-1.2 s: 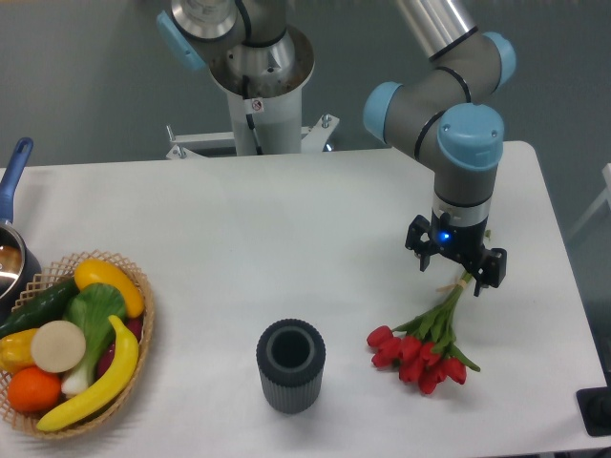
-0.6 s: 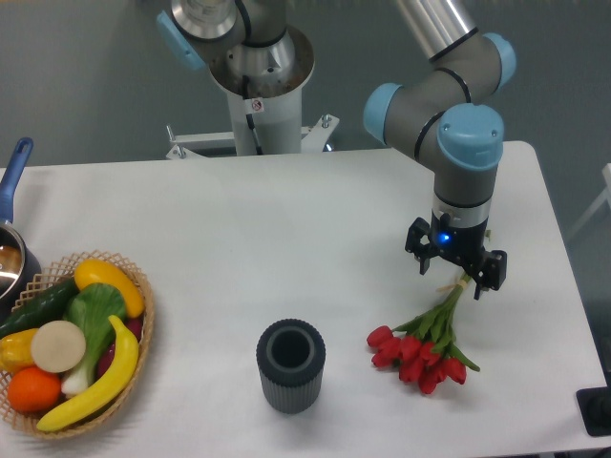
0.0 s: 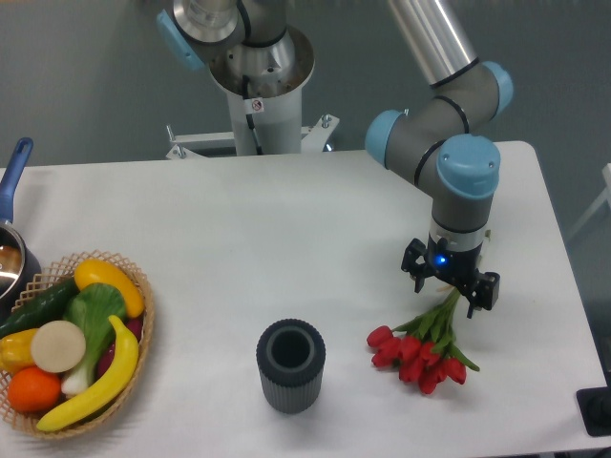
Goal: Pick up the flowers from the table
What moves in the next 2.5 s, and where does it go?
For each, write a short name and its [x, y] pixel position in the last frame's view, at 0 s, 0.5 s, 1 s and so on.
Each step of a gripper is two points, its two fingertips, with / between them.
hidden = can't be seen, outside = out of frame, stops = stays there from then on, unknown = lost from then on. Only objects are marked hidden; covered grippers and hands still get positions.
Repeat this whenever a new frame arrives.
red tulip bouquet: [434, 332] [434, 332] [433, 333] [443, 328] [453, 323] [463, 318]
gripper: [470, 314]/[421, 291] [454, 319]/[408, 295] [450, 331]/[405, 308] [436, 314]/[436, 314] [451, 311]/[449, 310] [469, 310]/[469, 310]

